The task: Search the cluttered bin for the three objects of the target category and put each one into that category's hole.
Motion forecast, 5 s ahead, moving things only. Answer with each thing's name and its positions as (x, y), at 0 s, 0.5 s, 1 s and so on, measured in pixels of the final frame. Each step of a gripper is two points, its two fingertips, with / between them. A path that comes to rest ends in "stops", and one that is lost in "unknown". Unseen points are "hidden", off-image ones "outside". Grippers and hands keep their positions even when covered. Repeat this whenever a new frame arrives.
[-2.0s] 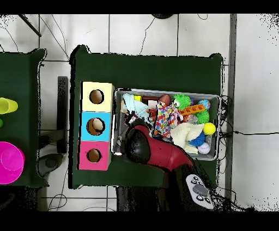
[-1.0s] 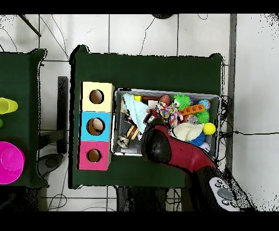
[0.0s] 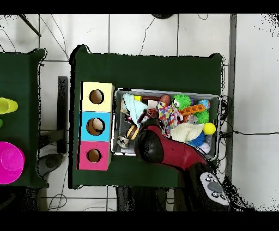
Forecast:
orange toy tiger: (153, 115) (152, 115) (152, 115) (152, 115) (153, 115) (154, 115) (154, 115) (154, 114) (151, 115) (147, 114) (142, 113)
gripper: (148, 111)/(156, 115) (145, 111)/(153, 115) (142, 114)/(150, 118) (146, 115)/(154, 119) (151, 113)/(159, 117) (156, 110)/(163, 114) (155, 110)/(163, 114) (153, 109)/(160, 113) (150, 110)/(157, 114) (149, 112)/(149, 112) (146, 112)/(146, 112)

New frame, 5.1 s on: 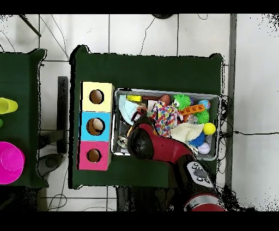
orange toy tiger: (141, 112) (134, 112) (123, 116) (111, 122) (106, 128) (106, 136) (106, 146) (100, 151) (94, 153) stops
light blue cloth: (130, 109) (133, 109) (135, 112) (135, 115) stops
gripper: (145, 111)/(145, 111) (138, 111)/(138, 111) (127, 115)/(127, 115) (113, 124)/(113, 124) (108, 131)/(108, 131) (108, 138)/(108, 138) (109, 148)/(109, 148) (103, 154)/(103, 154) (96, 157)/(96, 157) (96, 154)/(103, 159) (98, 154)/(105, 159)

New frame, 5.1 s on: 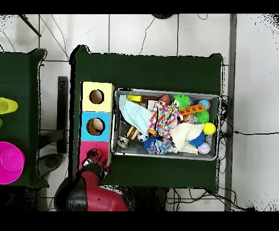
gripper: (98, 154)/(105, 159) (99, 151)/(107, 157) (99, 152)/(106, 158) (98, 151)/(105, 157) (98, 156)/(98, 156) (99, 156)/(99, 156) (105, 155)/(105, 155) (98, 159)/(98, 159) (94, 161)/(94, 161) (95, 162)/(95, 162) (98, 161)/(98, 161)

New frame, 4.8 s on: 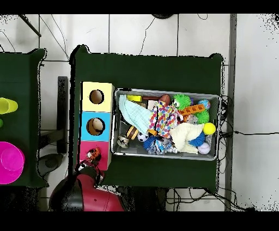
gripper: (96, 162)/(96, 162) (99, 159)/(99, 159) (99, 157)/(99, 157) (99, 157)/(99, 157) (98, 158)/(98, 158) (96, 161)/(96, 161) (99, 156)/(99, 156) (102, 153)/(102, 153) (102, 151)/(102, 151) (99, 150)/(99, 150) (96, 148)/(96, 148)

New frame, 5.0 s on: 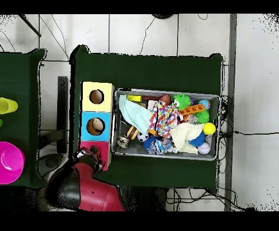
gripper: (96, 149)/(96, 149) (94, 147)/(94, 147) (95, 148)/(95, 148) (92, 149)/(92, 149) (89, 151)/(89, 151) (90, 152)/(90, 152) (97, 153)/(97, 153) (102, 154)/(102, 154) (102, 155)/(102, 155) (100, 155)/(100, 155) (98, 155)/(98, 155)

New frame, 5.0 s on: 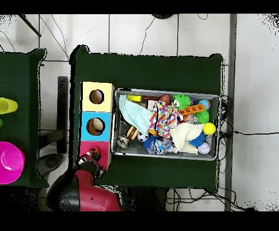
gripper: (97, 155)/(97, 155) (96, 157)/(96, 157) (97, 158)/(97, 158) (99, 156)/(99, 156) (99, 153)/(99, 153) (101, 152)/(101, 152) (98, 157)/(98, 157) (94, 163)/(94, 163) (102, 155)/(102, 155) (130, 139)/(130, 139) (137, 130)/(137, 130)

